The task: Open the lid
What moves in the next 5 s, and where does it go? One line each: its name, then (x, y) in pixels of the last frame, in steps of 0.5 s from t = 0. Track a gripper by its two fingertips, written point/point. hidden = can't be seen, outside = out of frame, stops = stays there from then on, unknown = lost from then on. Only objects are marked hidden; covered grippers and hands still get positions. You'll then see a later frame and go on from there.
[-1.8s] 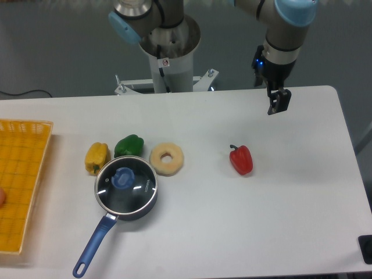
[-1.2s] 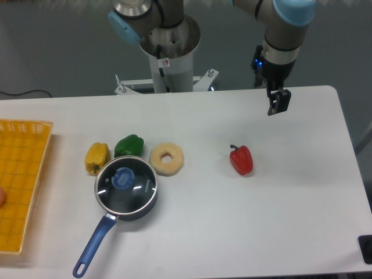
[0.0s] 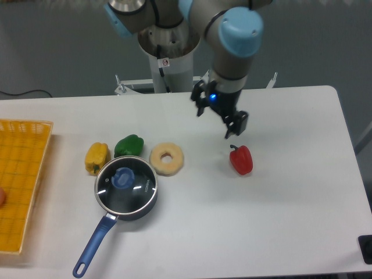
gripper: (226, 136)/(199, 117) (198, 153)/(169, 135) (189, 155)/(158, 143) (182, 153)/(148, 151) (166, 165)/(132, 163) (153, 179)/(128, 161) (147, 180)/(118, 167) (147, 178)/(118, 166) (143, 185)/(113, 174) (138, 186)/(109, 175) (136, 186)/(108, 174)

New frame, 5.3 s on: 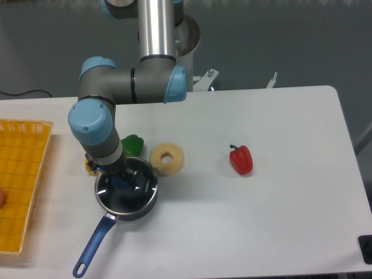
glass lid with blue knob: (126, 185) (126, 185) (126, 185) (125, 185) (125, 184) (125, 184) (124, 184) (124, 184) (130, 181) (144, 179) (161, 181)
gripper: (136, 185)/(108, 171) (133, 185)/(106, 171) (134, 184)/(106, 171) (132, 184)/(108, 172) (132, 184)/(109, 172) (131, 183)/(111, 173) (130, 182)/(114, 175) (127, 181)/(117, 177) (128, 180)/(118, 175) (148, 176)/(137, 170) (169, 179)/(159, 171)

